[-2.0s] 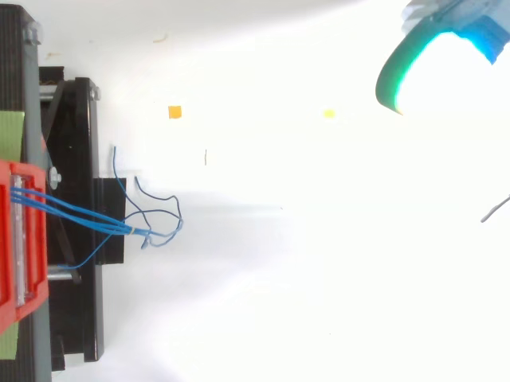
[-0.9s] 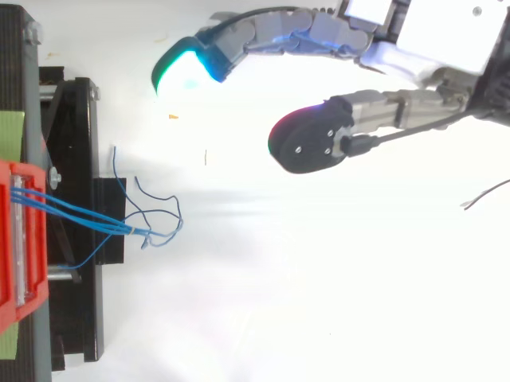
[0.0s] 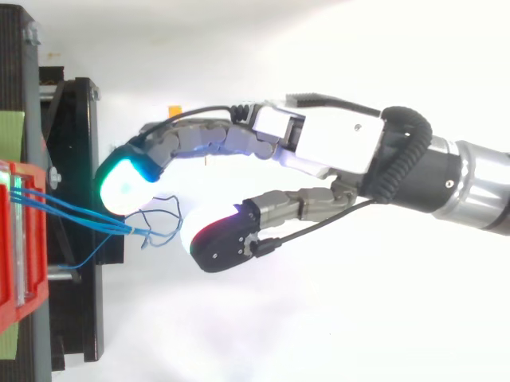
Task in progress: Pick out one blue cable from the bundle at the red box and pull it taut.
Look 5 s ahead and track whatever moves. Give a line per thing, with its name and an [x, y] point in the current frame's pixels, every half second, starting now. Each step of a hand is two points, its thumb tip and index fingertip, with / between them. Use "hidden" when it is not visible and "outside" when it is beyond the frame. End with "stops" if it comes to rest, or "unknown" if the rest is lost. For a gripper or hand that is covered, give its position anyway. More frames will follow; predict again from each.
blue cable: [131, 228] [131, 228] [131, 228] [134, 238] [142, 245] [145, 250] [148, 240] [149, 236] [156, 233] [171, 235] [176, 240]
blue cable: [124, 230] [124, 230] [124, 231] [128, 240] [137, 249] [141, 256] [144, 246] [144, 243] [152, 240] [165, 242] [170, 247]
blue cable: [116, 232] [116, 232] [116, 232] [121, 242] [131, 252] [136, 259] [139, 250] [140, 247] [147, 244] [160, 246] [164, 251]
robot hand with glowing fingertips: [186, 251]/[116, 212] [173, 261]/[102, 239] [165, 263]/[98, 245] [160, 282]/[99, 259] [154, 288]/[119, 278] [155, 287]/[134, 289] [157, 272]/[140, 280] [153, 267]/[139, 275] [158, 265]/[150, 272] [175, 272]/[167, 276] [181, 285]/[169, 282]

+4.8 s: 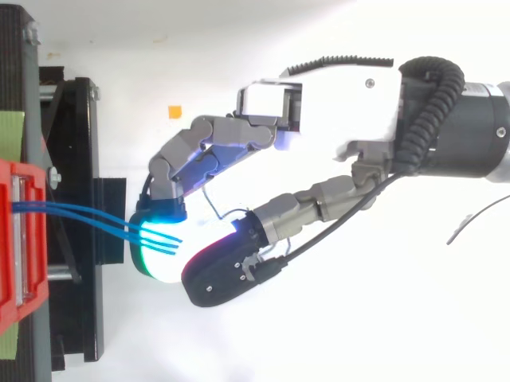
blue cable: [175, 240] [177, 240] [176, 236] [174, 232] [175, 233] [177, 234] [177, 231] [177, 228] [178, 228] stops
blue cable: [169, 246] [171, 247] [170, 243] [168, 239] [170, 242] [171, 243] [171, 241] [171, 238] [171, 239] [162, 245] [136, 240]
blue cable: [163, 251] [166, 252] [164, 248] [163, 245] [164, 248] [166, 250] [165, 248] [165, 245] [166, 245] [153, 261] [129, 250]
robot hand with glowing fingertips: [179, 281]/[169, 282] [184, 291]/[170, 283] [181, 280]/[174, 282] [175, 268]/[177, 280] [178, 274]/[178, 279] [181, 279]/[179, 277] [181, 273]/[180, 273] [180, 268]/[181, 268] [184, 271]/[182, 265] [200, 291]/[185, 263] [204, 295]/[187, 262]

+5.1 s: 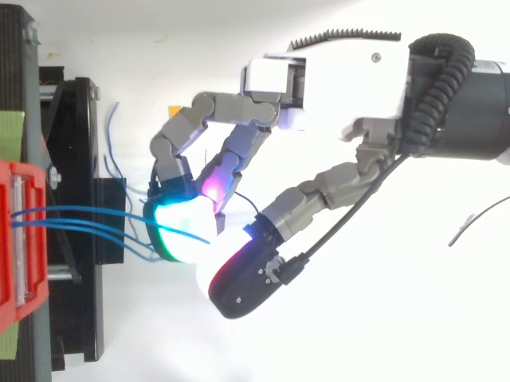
blue cable: [179, 232] [177, 234] [175, 233] [176, 235] [178, 235] [178, 234] [178, 233] [178, 231] [179, 226] [181, 214] [185, 201]
blue cable: [131, 238] [121, 228] [121, 228] [121, 228] [122, 228] stops
blue cable: [124, 245] [116, 230] [116, 230] [116, 230] [117, 230] stops
robot hand with glowing fingertips: [204, 295]/[187, 262] [189, 269]/[186, 260] [179, 259]/[186, 259] [182, 264]/[187, 259] [189, 272]/[189, 258] [193, 278]/[190, 258] [191, 276]/[192, 257] [189, 272]/[192, 258] [189, 263]/[191, 256] [194, 244]/[194, 249] [204, 224]/[199, 240]

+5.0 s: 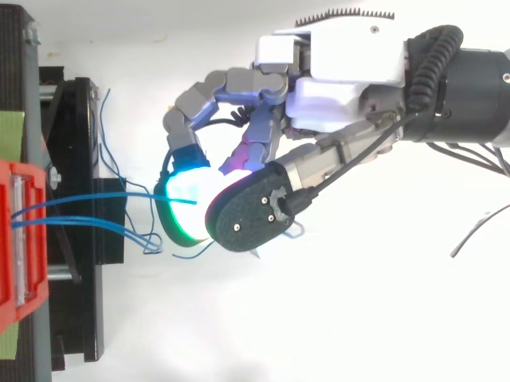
blue cable: [185, 201] [188, 197] [191, 197] [193, 208] [194, 216] [200, 226] [214, 231] [230, 233] [237, 227] stops
blue cable: [125, 229] [125, 229] [125, 229] [125, 230] [124, 233] [123, 241] [122, 247] [120, 253] stops
blue cable: [120, 232] [120, 232] [120, 232] [119, 232] [119, 236] [117, 244] [116, 252] [115, 259] stops
robot hand with glowing fingertips: [204, 224]/[199, 240] [206, 214]/[203, 232] [208, 215]/[209, 226] [208, 231]/[209, 227] [209, 240]/[210, 233] [216, 250]/[220, 241] [253, 254]/[253, 245] [298, 257]/[291, 248] [321, 252]/[309, 243] [318, 249]/[306, 240] [318, 249]/[305, 240]

